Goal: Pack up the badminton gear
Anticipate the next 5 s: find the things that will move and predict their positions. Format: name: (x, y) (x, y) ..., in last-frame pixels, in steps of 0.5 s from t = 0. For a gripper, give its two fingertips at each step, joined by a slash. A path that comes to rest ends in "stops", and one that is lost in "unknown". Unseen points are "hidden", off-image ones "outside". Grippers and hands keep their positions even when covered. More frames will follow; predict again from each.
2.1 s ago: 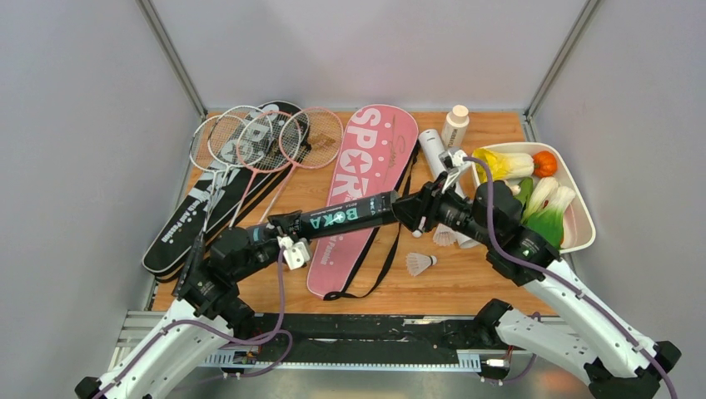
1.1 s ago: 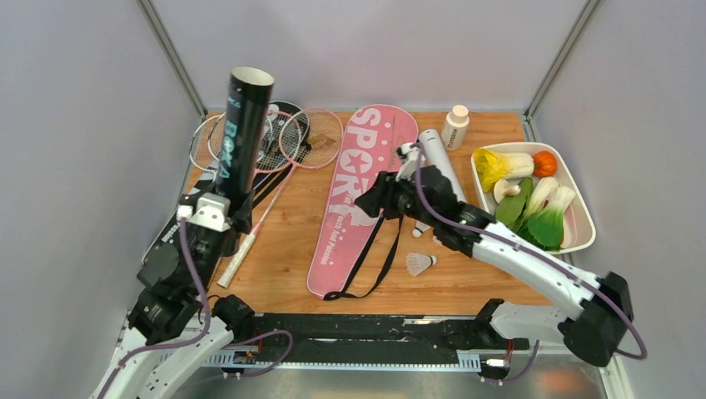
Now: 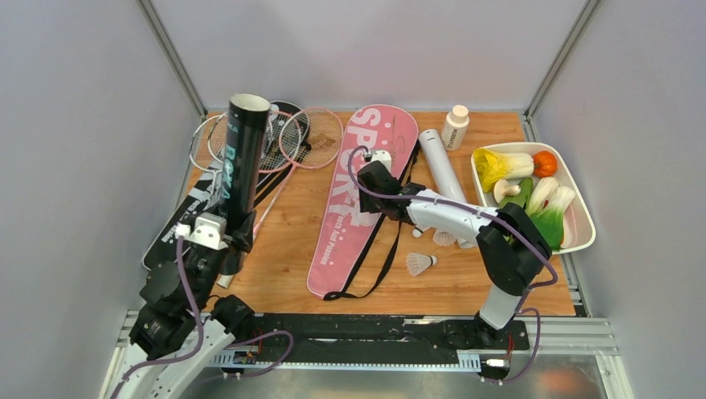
black shuttlecock tube: (239, 187) (293, 204) (298, 206) (304, 207) (308, 213) (310, 222) (312, 224) (317, 222) stops
translucent lid of black tube: (363, 216) (363, 216) (364, 215) (375, 205) (396, 192) (410, 185) (408, 195) (403, 198) (399, 198) (394, 197) (390, 196)
robot's left gripper: (228, 199)/(256, 209) (277, 215)/(296, 235) (280, 215)/(298, 235) (282, 216)/(299, 237) (285, 219)/(299, 243) (289, 218)/(301, 243) (292, 218)/(303, 242) (296, 216)/(307, 241) stops
robot's right gripper: (363, 203)/(375, 201) (372, 208)/(379, 206) (375, 211)/(376, 211) (386, 201)/(386, 201) (421, 171)/(421, 171) (419, 177)/(419, 177) (414, 186)/(414, 186) (407, 188)/(407, 188) (398, 193)/(398, 193) (396, 191)/(396, 191) (391, 190)/(391, 190)

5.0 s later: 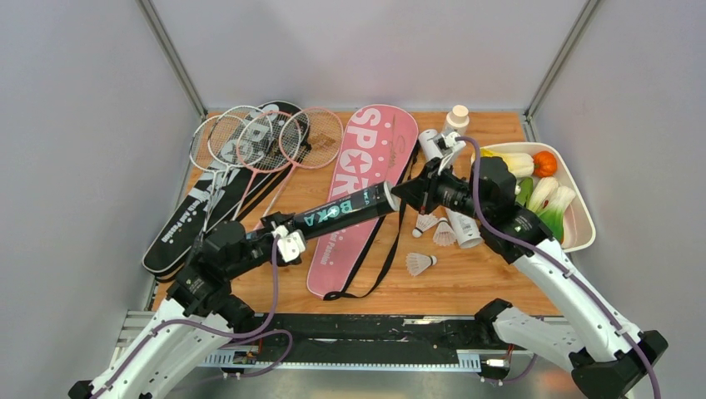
black shuttlecock tube: (320, 220) (319, 220) (313, 228) (312, 229) (314, 210) (305, 193) (299, 195) (295, 209) (307, 216) stops
translucent lid of black tube: (390, 196) (384, 194) hidden hidden (369, 171) (337, 133) (322, 131) (315, 149) (329, 157) stops
robot's left gripper: (298, 217)/(308, 241) (294, 222)/(304, 245) (286, 237)/(296, 260) (286, 242)/(296, 264) (293, 204)/(308, 223) (288, 189)/(310, 198) (284, 213)/(305, 217) (280, 215)/(304, 219) (281, 203)/(307, 208) (274, 201)/(301, 210) (269, 200)/(296, 209)
robot's right gripper: (391, 190)/(391, 190) (383, 190)/(383, 190) (371, 208)/(371, 208) (368, 209)/(368, 209) (400, 187)/(419, 184) (409, 187)/(439, 183) (407, 194)/(438, 190) (405, 213)/(437, 213) (426, 187)/(459, 186) (429, 185)/(456, 176) (437, 184)/(455, 176)

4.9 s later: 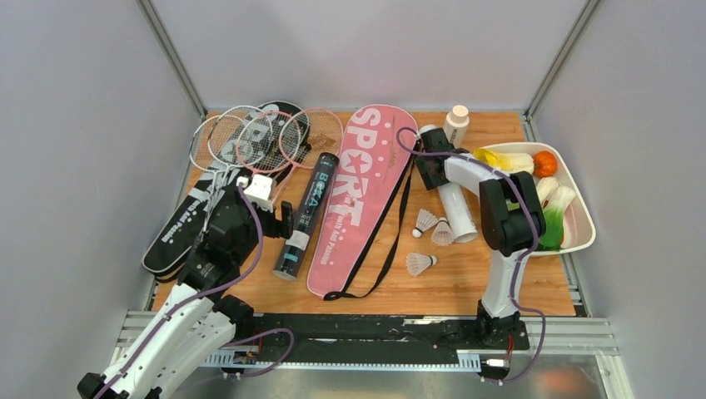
white shuttlecock tube: (447, 184) (430, 171) (407, 167) (365, 195) (337, 207) (334, 214) (329, 215) (312, 200) (311, 198) (308, 195) (292, 196)
translucent lid of white tube: (427, 128) (416, 100) (396, 83) (350, 111) (321, 122) (313, 134) (292, 76) hidden hidden hidden hidden
robot's left gripper: (269, 200)/(297, 209) (273, 195)/(300, 203) (302, 191)/(322, 199) (331, 185)/(340, 199) (334, 189)/(338, 205) (339, 197)/(342, 213) (339, 208)/(341, 213) (317, 193)/(325, 203) (316, 192)/(324, 204) (312, 188)/(321, 199) (298, 190)/(308, 202)
robot's right gripper: (436, 185)/(456, 176) (435, 161)/(455, 154) (395, 170)/(410, 164) (347, 217)/(354, 201) (329, 225)/(334, 208) (327, 232)/(332, 214) (328, 241)/(336, 218) (354, 207)/(373, 185) (365, 176)/(394, 162) (378, 176)/(406, 170) (419, 197)/(442, 197)

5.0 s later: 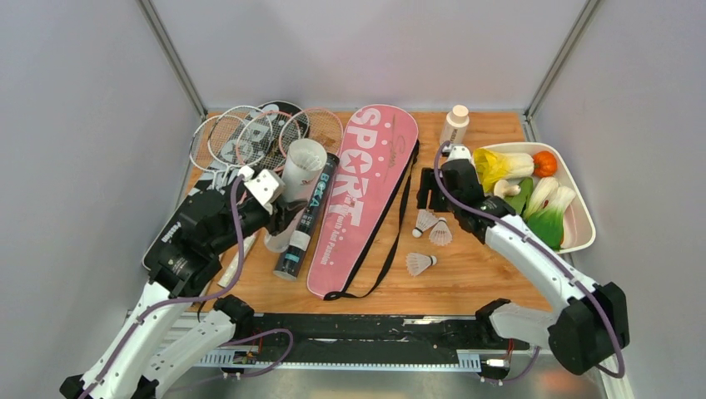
white shuttlecock tube: (292, 196) (299, 204) (303, 206) (313, 203) (325, 207) (325, 208) (322, 206) (323, 205) stops
white shuttlecock: (425, 223) (427, 222) (432, 219) (428, 158) (393, 125) (348, 145) (342, 158) (343, 161) (344, 161) (348, 165) (344, 160)
white shuttlecock: (440, 233) (444, 232) (455, 232) (469, 224) stops
robot's left gripper: (298, 190)/(308, 201) (305, 201)/(314, 213) (309, 201)/(317, 212) (318, 196)/(326, 206) (332, 200)/(339, 210) (331, 203)/(338, 213) (329, 203)/(336, 214) (331, 201)/(337, 212) (331, 199)/(337, 211) (330, 201)/(336, 213) (333, 195)/(339, 206)
robot's right gripper: (418, 196)/(441, 197) (418, 209)/(434, 208) (424, 209)/(424, 209) (430, 139)/(430, 139) (387, 126)/(387, 126) (343, 143)/(343, 143) (342, 163)/(346, 156) (350, 156)/(362, 142) (344, 160)/(360, 146) (347, 167)/(369, 151) (396, 170)/(424, 166)

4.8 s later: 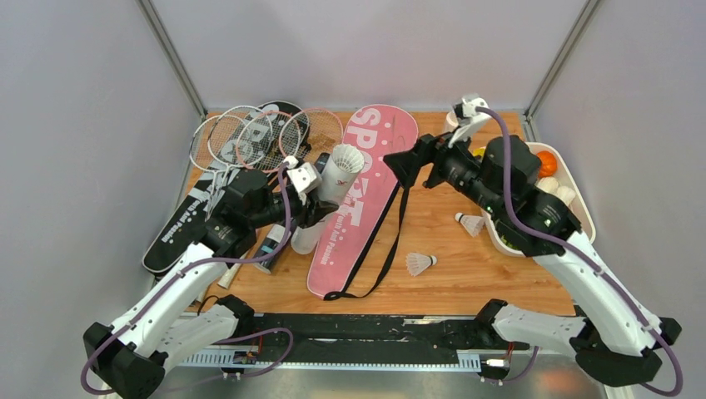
white shuttlecock tube: (327, 199) (324, 203) (323, 204) (321, 205) (320, 207) (321, 208) (328, 211) stops
white shuttlecock: (346, 160) (339, 161) (336, 163) (334, 164) (336, 169) (342, 176) (355, 187) (363, 194) hidden hidden hidden
white shuttlecock: (420, 263) (420, 263) (420, 262) (420, 261) (402, 184) (392, 153) (378, 177) (369, 193) stops
robot's left gripper: (331, 194)/(338, 206) (330, 197)/(337, 208) (326, 199)/(334, 211) (326, 199)/(334, 211) (326, 202)/(333, 214) (326, 203)/(333, 215) (334, 209)/(339, 221) stops
robot's right gripper: (385, 157)/(413, 146) (404, 227)/(427, 226) (402, 260)/(423, 257) (426, 252)/(426, 252) (423, 176)/(423, 176) (401, 149)/(401, 149) (378, 183)/(378, 183) (371, 189)/(381, 185) (374, 196)/(392, 189) (365, 198)/(388, 189) (378, 192)/(404, 184)

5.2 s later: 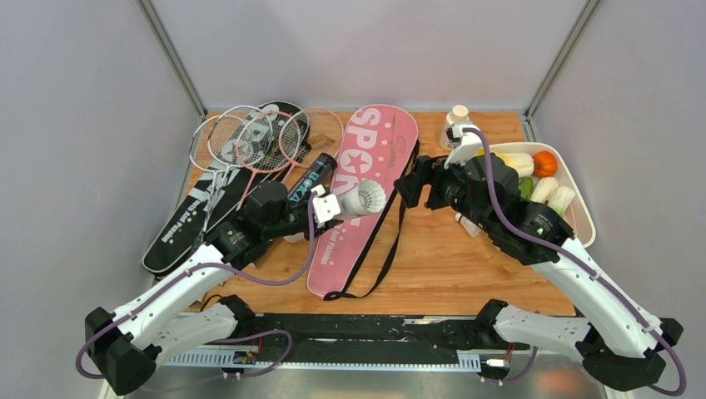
white shuttlecock: (469, 224) hidden hidden hidden hidden hidden (441, 158) (411, 173) (383, 185) (372, 186) (372, 185)
robot's right gripper: (396, 183)/(424, 177) (449, 214)/(471, 220) (454, 208)/(479, 221) (451, 215)/(474, 227) (451, 212)/(462, 218) (457, 182)/(457, 182) (439, 148)/(439, 148) (415, 178)/(415, 178) (368, 196)/(368, 196) stops

